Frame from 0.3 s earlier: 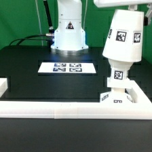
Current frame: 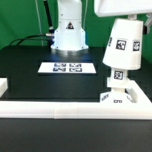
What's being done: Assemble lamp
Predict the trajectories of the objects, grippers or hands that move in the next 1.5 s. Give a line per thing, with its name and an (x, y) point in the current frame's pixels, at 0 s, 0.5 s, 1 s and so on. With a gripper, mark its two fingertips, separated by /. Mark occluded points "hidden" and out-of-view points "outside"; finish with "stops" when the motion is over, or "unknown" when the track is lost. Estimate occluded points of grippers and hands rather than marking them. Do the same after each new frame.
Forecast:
white lamp shade: (124, 45) (123, 53) (122, 65) (122, 67)
gripper: (139, 34)/(141, 34) (137, 42)/(139, 42) (136, 43)/(140, 43) (123, 40)/(149, 38)

